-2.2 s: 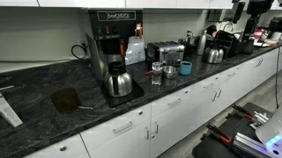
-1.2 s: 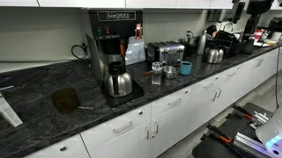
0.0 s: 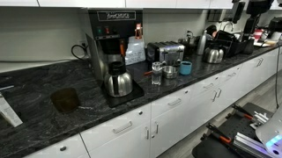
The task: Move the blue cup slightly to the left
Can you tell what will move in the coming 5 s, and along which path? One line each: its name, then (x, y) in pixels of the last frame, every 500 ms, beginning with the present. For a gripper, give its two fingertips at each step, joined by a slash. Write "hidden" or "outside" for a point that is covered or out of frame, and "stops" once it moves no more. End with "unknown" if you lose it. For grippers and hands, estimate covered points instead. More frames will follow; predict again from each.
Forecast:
gripper: (250, 34)/(246, 40) (238, 29)/(233, 37) (239, 28)/(234, 36) (238, 28)/(233, 36) (229, 35)/(224, 42) (221, 41)/(218, 46) (221, 41)/(217, 46) (208, 44)/(200, 47) (205, 45)/(196, 47) (202, 46)/(193, 47) (197, 50)/(187, 47)

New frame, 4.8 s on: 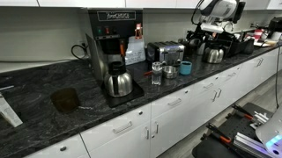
gripper: (198, 47)/(188, 46) (198, 51)/(188, 48) (198, 51)/(187, 49) (199, 59)/(189, 56) (199, 60)/(189, 57) (199, 61)/(188, 58) (197, 65)/(187, 61) (195, 66)/(185, 61) (195, 67)/(185, 62) (192, 67)/(184, 63) (188, 67)/(187, 66)

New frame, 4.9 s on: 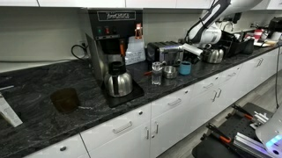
blue cup: (185, 68) (185, 67) (187, 68) (188, 70) (187, 73) (185, 75) (180, 76) (175, 76) (173, 76) stops
gripper: (189, 67)/(186, 65) (188, 66)/(188, 66) (190, 66)/(190, 66) (190, 68)/(190, 68) (190, 69)/(190, 69) (186, 71)/(186, 71) (180, 71)/(180, 71) (176, 70)/(176, 70) (173, 70)/(173, 70) (178, 71)/(172, 67) (184, 69)/(174, 64)

